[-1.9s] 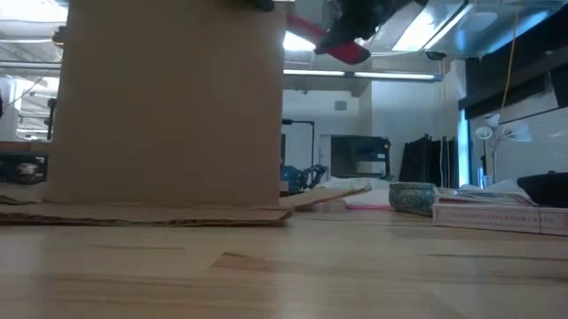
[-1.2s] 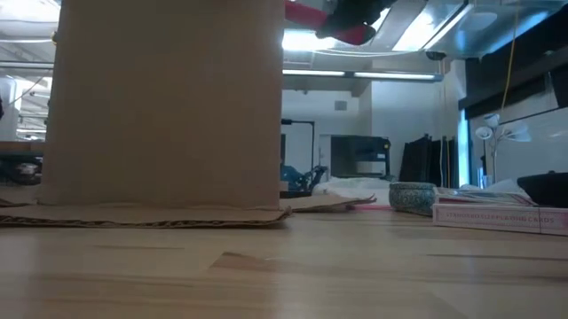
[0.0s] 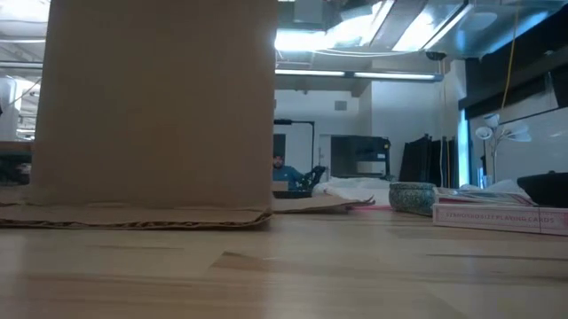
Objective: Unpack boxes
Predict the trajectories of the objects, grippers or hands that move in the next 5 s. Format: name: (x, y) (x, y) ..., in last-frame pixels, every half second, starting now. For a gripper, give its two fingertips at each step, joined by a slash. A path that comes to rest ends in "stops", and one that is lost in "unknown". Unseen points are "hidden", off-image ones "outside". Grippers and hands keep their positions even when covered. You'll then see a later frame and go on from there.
brown cardboard box: (156, 105) (156, 105) (156, 105) (156, 105) (156, 105) (156, 105) (164, 105) (185, 108) (194, 110) (198, 110) (193, 108)
red utility knife: hidden (339, 22) (346, 124) (371, 195) (410, 218) (419, 227) stops
robot's left gripper: outside outside outside outside outside outside (122, 25)/(125, 10) (132, 19)/(136, 1) outside (147, 4)/outside (138, 40)/(146, 31)
robot's right gripper: outside (336, 43)/(334, 48) (308, 140)/(307, 141) (396, 231)/(389, 226) (443, 210)/(420, 203) (327, 23)/(328, 48) (283, 41)/(300, 51) (282, 65)/(299, 65) (320, 72)/(331, 65) (301, 75)/(313, 80) (307, 84)/(323, 85)

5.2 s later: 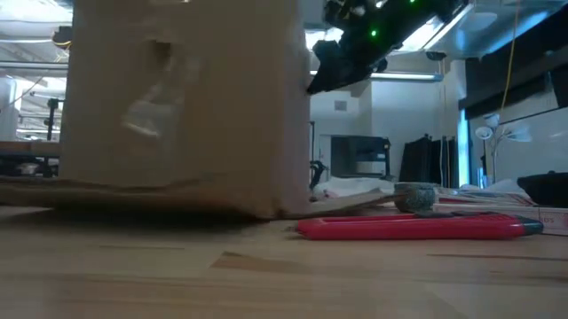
red utility knife: (419, 227) (405, 226) (406, 227) (406, 227) (406, 227) (406, 227) (406, 227) (410, 227) (411, 229) (399, 225) (391, 225)
pale pink playing card box: (502, 218) (502, 218) (502, 218) (502, 218) (502, 218) (502, 218) (502, 218) (505, 218) (519, 217) stops
robot's left gripper: (146, 20)/(151, 0) outside (134, 23)/(141, 9) outside outside outside outside stops
robot's right gripper: (310, 93)/(325, 91) (327, 43)/(333, 55) (314, 35)/(322, 47) (323, 73)/(336, 71) (428, 20)/(405, 51) (478, 148)/(434, 159) (453, 220)/(417, 216) (447, 241)/(409, 231) (502, 215)/(462, 211) (447, 226)/(410, 215) (425, 242)/(387, 235)

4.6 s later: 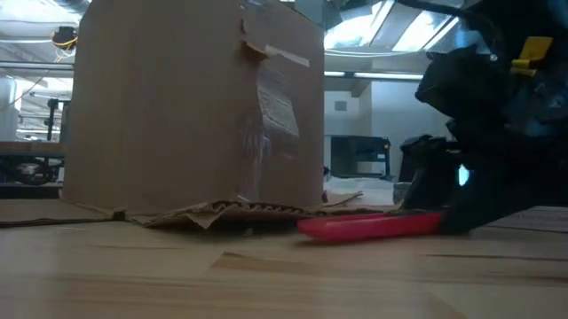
brown cardboard box: (194, 110) (194, 110) (194, 110) (194, 110) (194, 110) (194, 110) (195, 110) (196, 110) (196, 110) (196, 110) (212, 111)
red utility knife: (396, 224) (390, 225) (383, 226) (383, 225) (386, 224) (439, 203) (418, 107) (382, 1) hidden hidden (364, 0)
robot's right gripper: (443, 237)/(405, 226) (418, 247)/(381, 240) (414, 280)/(377, 262) (401, 273)/(375, 259) (396, 266)/(379, 258) (440, 212)/(417, 214) (430, 116)/(407, 128) outside/(371, 23) outside outside outside

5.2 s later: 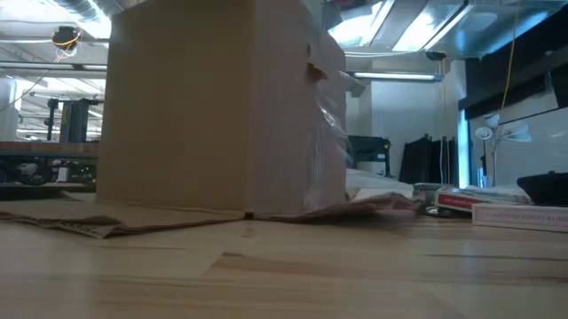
red utility knife: (364, 0) (384, 6) (399, 11) (399, 11) (391, 15) (384, 16) (417, 15) (437, 59) (433, 132) (428, 205) (423, 235)
robot's right gripper: outside outside (410, 14)/(411, 19) (391, 9)/(393, 21) (384, 16)/(387, 27) (374, 12)/(377, 24) outside (454, 116)/(433, 132) (432, 253)/(406, 248) (481, 200)/(433, 197) (460, 267)/(415, 249)

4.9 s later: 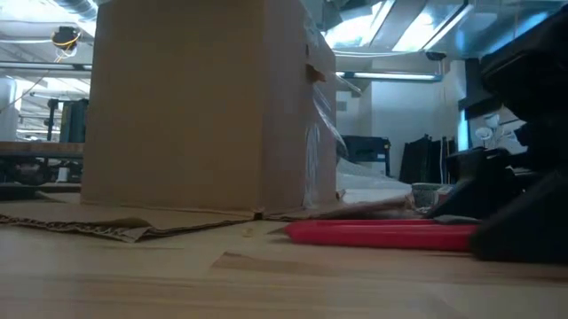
brown cardboard box: (211, 112) (211, 112) (211, 112) (210, 112) (209, 112) (209, 112) (209, 112) (208, 112) (208, 112) (203, 112) (200, 112)
red utility knife: (424, 235) (420, 236) (417, 225) hidden hidden (382, 9) (381, 11) (381, 11) (382, 11) (380, 12) (372, 12)
robot's right gripper: (469, 267)/(420, 250) (436, 267)/(407, 251) (421, 231)/(405, 228) (420, 16)/(409, 40) outside (385, 3)/(388, 14) (376, 7)/(379, 18) (379, 7)/(381, 18) (379, 7)/(381, 18) (376, 10)/(379, 20) (367, 8)/(369, 18)

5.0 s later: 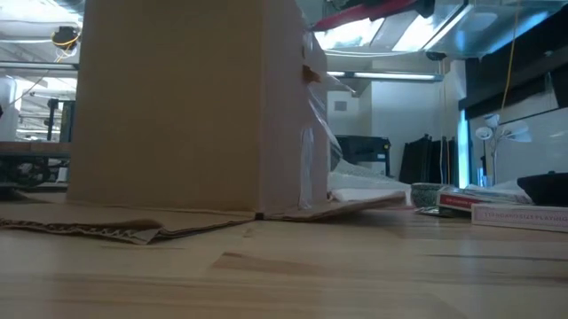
brown cardboard box: (200, 112) (169, 110) stops
red utility knife: (372, 12) (357, 13) (357, 14) hidden hidden hidden hidden hidden hidden hidden hidden
robot's left gripper: outside outside outside (262, 5)/outside outside outside outside outside outside outside outside
robot's right gripper: (367, 8)/(369, 18) (353, 12)/(356, 22) (354, 14)/(357, 24) outside/(357, 10) outside outside outside outside outside outside outside

